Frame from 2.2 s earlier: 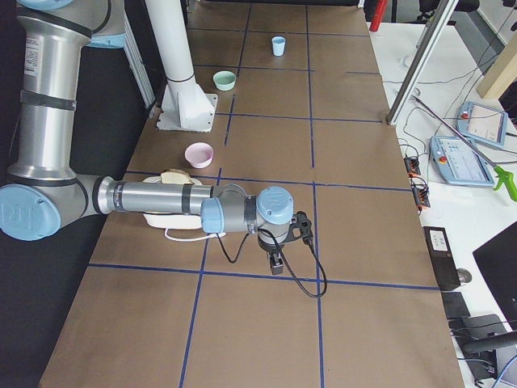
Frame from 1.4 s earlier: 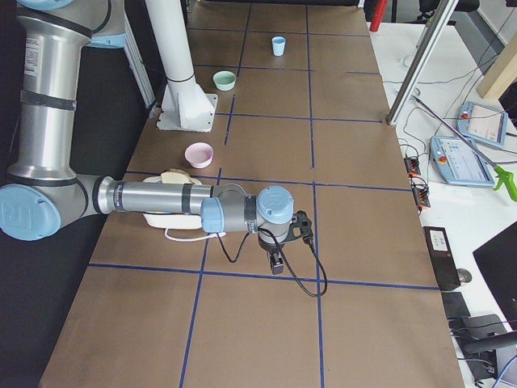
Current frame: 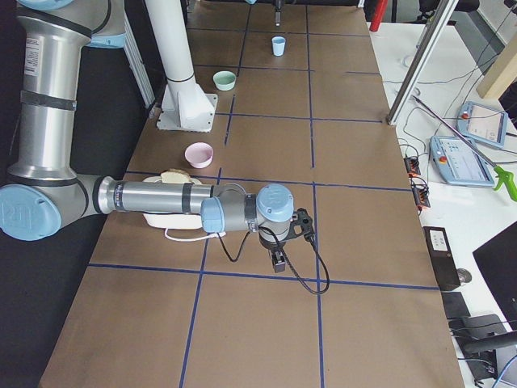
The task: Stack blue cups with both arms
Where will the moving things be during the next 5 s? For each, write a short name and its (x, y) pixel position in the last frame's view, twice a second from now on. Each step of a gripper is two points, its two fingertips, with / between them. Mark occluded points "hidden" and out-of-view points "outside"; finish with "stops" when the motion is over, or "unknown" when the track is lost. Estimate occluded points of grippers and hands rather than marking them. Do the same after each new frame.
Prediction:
light blue cup: (279, 46) (279, 46) (280, 46) (281, 46) (285, 58) (289, 76) (292, 92) (287, 103) (284, 108) stops
robot's left gripper: (274, 24)/(274, 30) (274, 31)/(274, 38) (276, 41)/(276, 48) (277, 47)/(277, 49) (278, 48)/(278, 48) (288, 65)/(288, 65) (287, 96)/(288, 96) (280, 108)/(280, 108) (280, 101)/(281, 108) (287, 62)/(285, 72) (294, 15)/(288, 22)
robot's right gripper: (269, 239)/(276, 266) (268, 239)/(276, 266) (268, 239)/(276, 266) (268, 239)/(276, 266) (268, 239)/(276, 266) (268, 239)/(276, 266) (268, 239)/(276, 266) (268, 239)/(276, 266) (270, 238)/(278, 265) (278, 232)/(286, 259) (288, 221)/(294, 247)

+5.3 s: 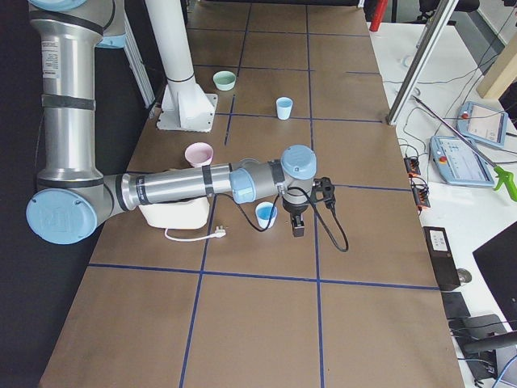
light blue cup: (266, 215) (266, 215) (266, 215) (267, 213) (268, 208) (271, 192) (278, 148) (284, 103) (285, 97) (285, 102) (284, 106)
robot's left gripper: outside/(281, 3) outside stops
robot's right gripper: (291, 209)/(296, 234) (278, 201)/(280, 224) (263, 210)/(264, 232) (261, 215)/(263, 235) (263, 223)/(264, 226) (276, 197)/(276, 198) (288, 139)/(287, 140) (283, 101)/(283, 101) (282, 96)/(282, 97) (282, 95)/(281, 98) (291, 93)/(286, 106)

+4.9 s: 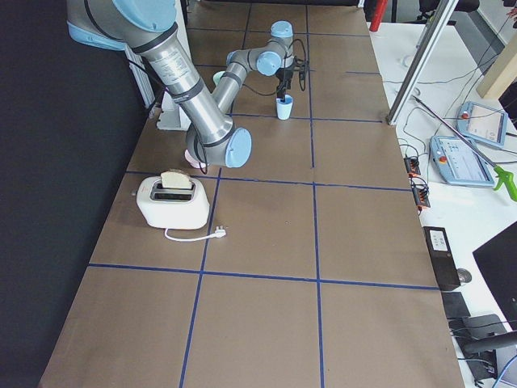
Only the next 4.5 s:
robot's right gripper: (287, 91)/(283, 102) (308, 116)/(307, 131) (304, 180)/(310, 201) (266, 236)/(270, 262) (258, 242)/(262, 269) stops

